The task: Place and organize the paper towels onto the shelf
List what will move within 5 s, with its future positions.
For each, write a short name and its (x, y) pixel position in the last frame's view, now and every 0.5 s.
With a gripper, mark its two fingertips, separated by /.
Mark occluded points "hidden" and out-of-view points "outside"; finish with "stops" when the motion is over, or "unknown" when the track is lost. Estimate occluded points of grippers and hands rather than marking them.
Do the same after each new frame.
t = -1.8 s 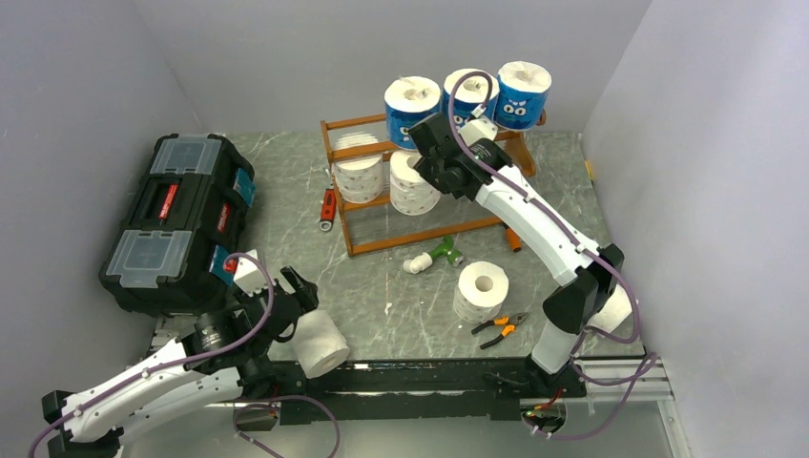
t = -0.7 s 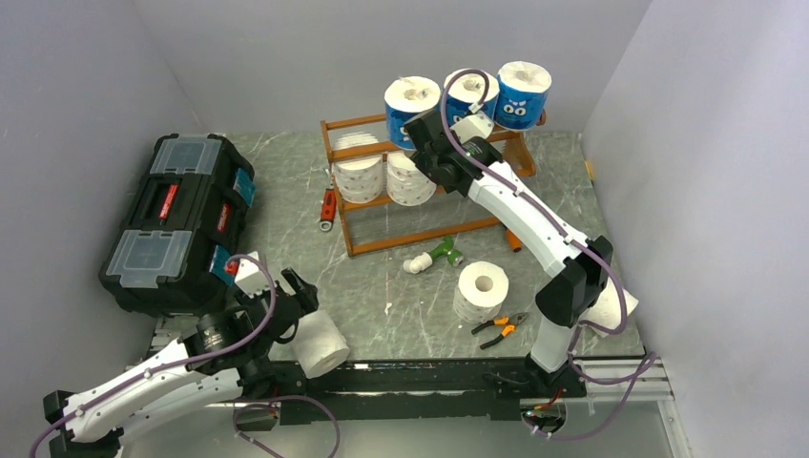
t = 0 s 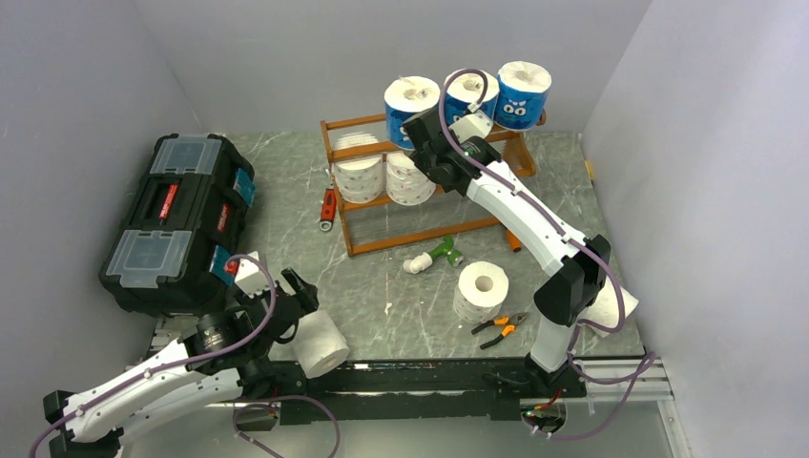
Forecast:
robot's right gripper: (423, 155)/(433, 164) (420, 155)/(435, 168) (420, 158)/(438, 175) (429, 162)/(445, 176) (421, 158)/(436, 171) (425, 154)/(439, 168) (431, 160)/(449, 169) (426, 199)/(449, 195) (411, 200)/(440, 190) (402, 194)/(430, 184) (402, 187)/(428, 179)

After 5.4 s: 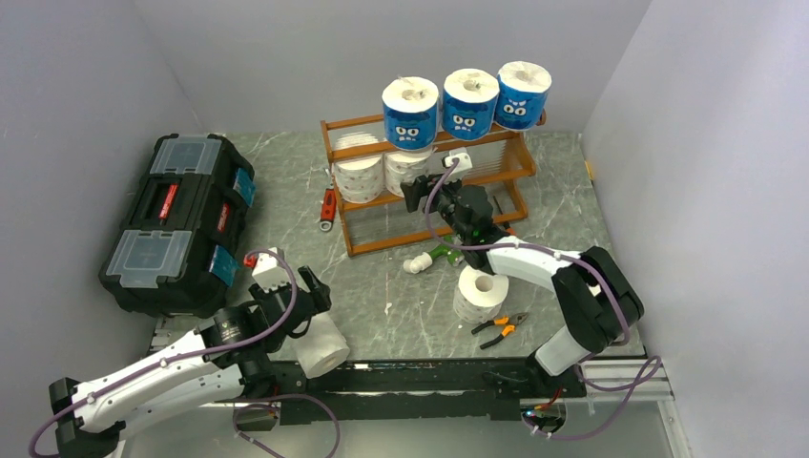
robot's left gripper: (295, 297)/(327, 287) (295, 298)/(327, 288) (295, 299)/(328, 289) (296, 298)/(328, 288) (296, 297)/(328, 287) (309, 292)/(341, 286) (332, 292)/(362, 289) stops
robot's right gripper: (402, 183)/(428, 175) (400, 182)/(426, 174) (399, 181)/(424, 173) (400, 179)/(428, 172) (425, 179)/(455, 171) (463, 219)/(497, 227) (490, 239)/(526, 255) (492, 241)/(526, 258) (488, 265)/(520, 279) (488, 275)/(513, 288) (487, 278)/(509, 290)

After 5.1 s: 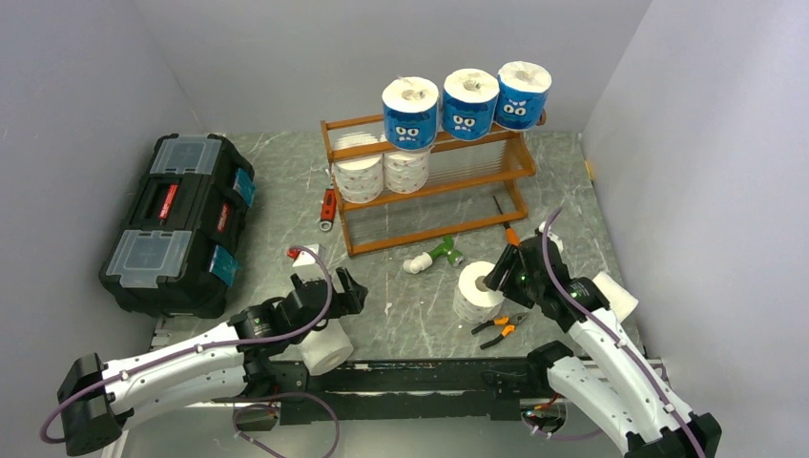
dotted white paper roll: (480, 292) (475, 291) (452, 293) (446, 295) (445, 296) (445, 296) (445, 296) (446, 287) (451, 251) (457, 206) (454, 184)
robot's right gripper: (486, 279)/(507, 290) (487, 283)/(499, 289) (461, 282)/(473, 285) (449, 274)/(473, 282) (458, 257)/(487, 272) (454, 274)/(481, 287) (456, 287)/(477, 299) (457, 289)/(468, 295) (463, 231)/(474, 237) (469, 199)/(479, 207) (467, 179)/(477, 187)

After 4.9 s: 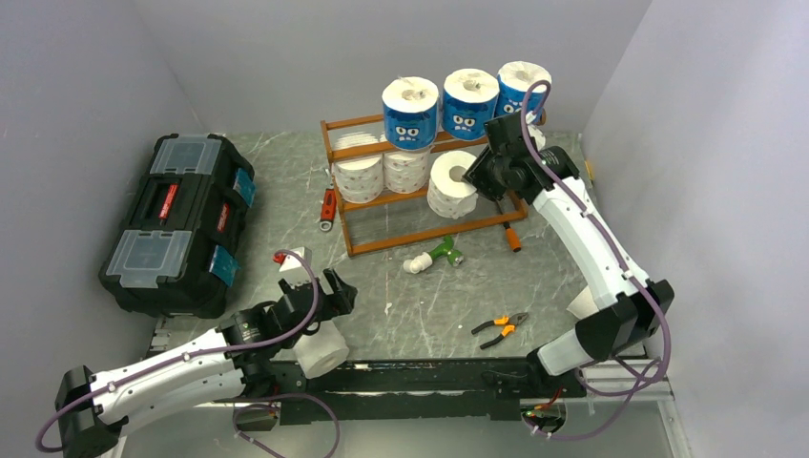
dotted white paper roll: (454, 185) (456, 177) (456, 171) (455, 168) (453, 167) (453, 166) stops
robot's right gripper: (467, 179)/(477, 188) (470, 171)/(479, 180) (469, 162)/(479, 171) (469, 160)/(479, 169) (464, 150)/(478, 164) (461, 148)/(474, 161) (475, 160)/(498, 177) (460, 195)/(487, 198) (446, 189)/(477, 182) (443, 183)/(473, 178) (442, 175)/(470, 171)

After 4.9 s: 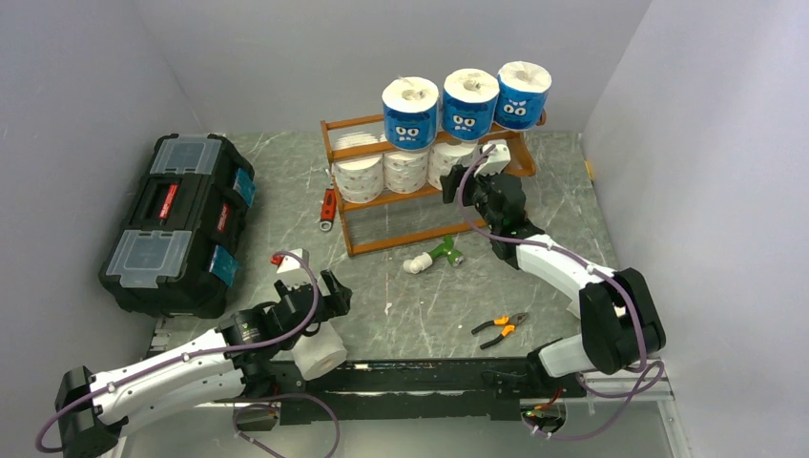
robot's left gripper: (319, 296)/(349, 290) (319, 296)/(349, 290) (318, 296)/(348, 290) (318, 296)/(349, 290) (318, 296)/(349, 290) (315, 297)/(346, 291) (304, 287)/(337, 281) (287, 290)/(322, 282) (283, 301)/(319, 295) (280, 328)/(315, 312) (294, 337)/(324, 316)
robot's right gripper: (442, 177)/(470, 173) (443, 173)/(471, 169) (442, 172)/(470, 168) (441, 172)/(471, 169) (446, 165)/(479, 161) (459, 180)/(493, 184) (475, 225)/(507, 240) (476, 238)/(508, 250) (459, 252)/(490, 258) (444, 262)/(472, 265) (442, 265)/(468, 267)

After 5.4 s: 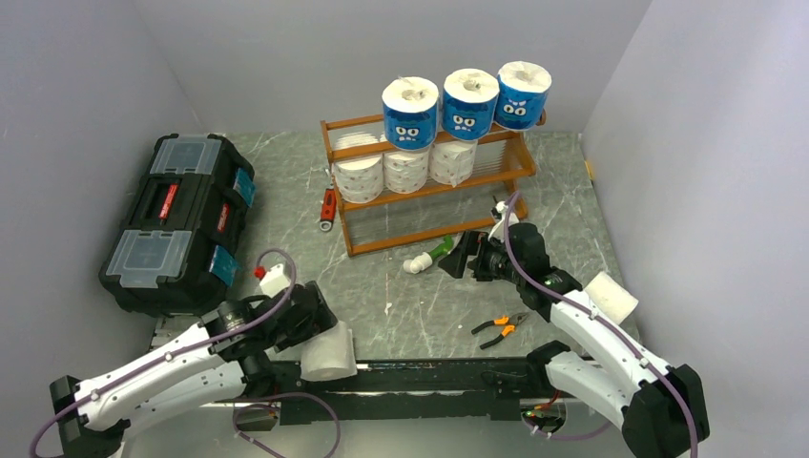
plain white paper roll: (327, 349) (342, 351) (343, 351) (341, 350) (341, 350) (341, 350) (339, 357) (338, 361) (342, 357) (364, 330) (387, 302)
robot's left gripper: (301, 335)/(335, 319) (340, 300)/(376, 298) (303, 302)/(338, 293) (293, 323)/(326, 309) (290, 327)/(323, 313) (291, 329)/(323, 315) (294, 328)/(325, 313) (295, 328)/(326, 314) (295, 328)/(326, 314) (293, 324)/(325, 310) (294, 317)/(327, 304)
robot's right gripper: (440, 262)/(467, 264) (441, 262)/(469, 262) (405, 284)/(427, 274) (360, 298)/(373, 281) (345, 321)/(352, 303) (346, 343)/(349, 325) (347, 351)/(347, 336) (348, 355)/(347, 344) (348, 352)/(347, 346) (364, 326)/(366, 318) (400, 293)/(409, 286)

